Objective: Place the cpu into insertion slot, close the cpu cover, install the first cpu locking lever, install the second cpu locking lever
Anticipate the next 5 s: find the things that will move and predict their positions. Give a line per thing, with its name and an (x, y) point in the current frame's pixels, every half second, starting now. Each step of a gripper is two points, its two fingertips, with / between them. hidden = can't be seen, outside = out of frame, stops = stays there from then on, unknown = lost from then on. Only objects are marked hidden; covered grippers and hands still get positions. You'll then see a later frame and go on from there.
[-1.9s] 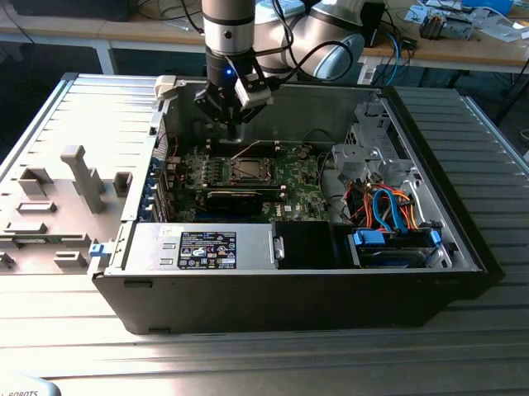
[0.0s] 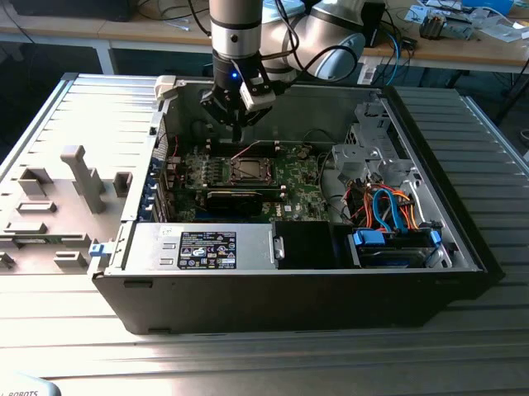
gripper: (238, 141)/(238, 141) (238, 141)/(238, 141) (238, 142)/(238, 142) (238, 143)/(238, 143) (239, 145)/(239, 145) (239, 147)/(239, 147) (239, 148)/(239, 148) (239, 149)/(239, 149) stops

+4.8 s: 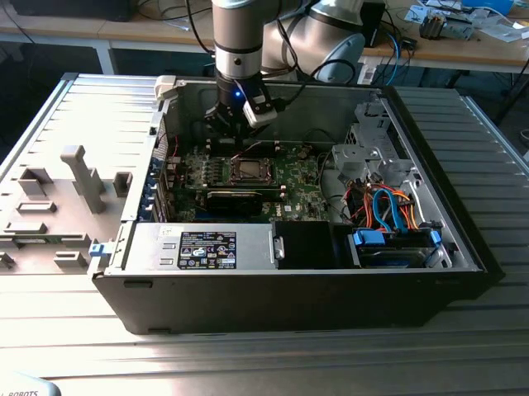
gripper: (240, 151)/(240, 151) (243, 152)/(243, 152) (246, 153)/(246, 153) (249, 154)/(249, 154) (253, 156)/(252, 156) (255, 157)/(254, 157) (255, 158)/(255, 158) (256, 154)/(255, 154) (256, 157)/(256, 157) (256, 166)/(256, 166) (257, 166)/(257, 166)

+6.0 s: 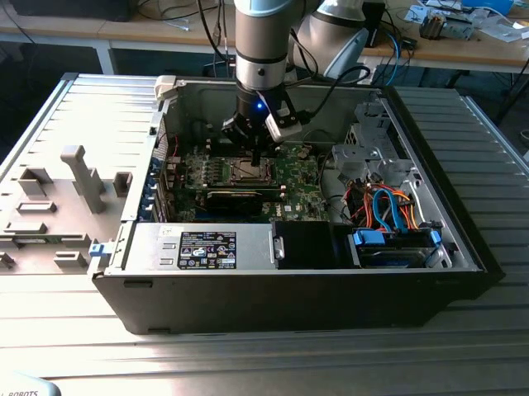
gripper: (257, 163)/(257, 163) (257, 163)/(257, 163) (259, 164)/(258, 164) (261, 169)/(260, 169) (261, 167)/(260, 167) (261, 165)/(260, 165) (260, 169)/(260, 169) (258, 174)/(258, 174) (250, 173)/(249, 173) (244, 174)/(244, 174) (238, 176)/(238, 176)

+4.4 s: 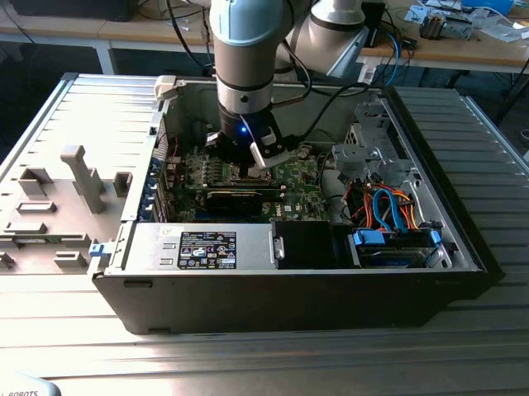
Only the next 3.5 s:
gripper: (245, 174)/(245, 174) (239, 176)/(239, 176) (234, 177)/(234, 177) (233, 181)/(233, 181) (230, 184)/(230, 184) stops

